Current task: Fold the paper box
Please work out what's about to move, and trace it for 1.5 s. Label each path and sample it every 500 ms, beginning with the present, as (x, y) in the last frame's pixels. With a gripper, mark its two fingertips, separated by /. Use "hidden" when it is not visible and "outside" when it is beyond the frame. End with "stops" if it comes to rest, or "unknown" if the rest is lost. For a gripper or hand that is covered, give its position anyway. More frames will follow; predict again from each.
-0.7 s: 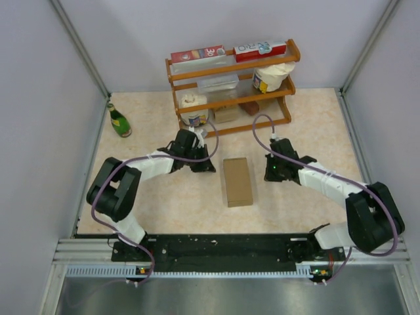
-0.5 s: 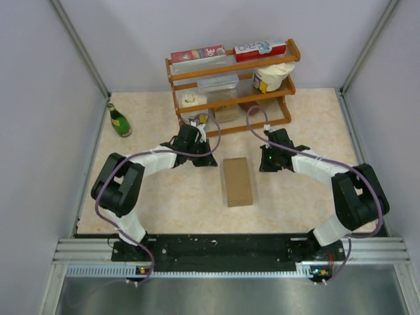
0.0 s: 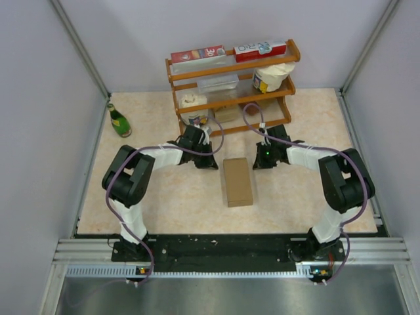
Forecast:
robot's left gripper: (217, 168)/(217, 168) (223, 169)/(223, 169) (218, 169)/(218, 169) (173, 153)/(190, 153)
robot's right gripper: (254, 168)/(254, 168) (248, 169)/(248, 169) (253, 168)/(254, 168) (277, 155)/(292, 158)

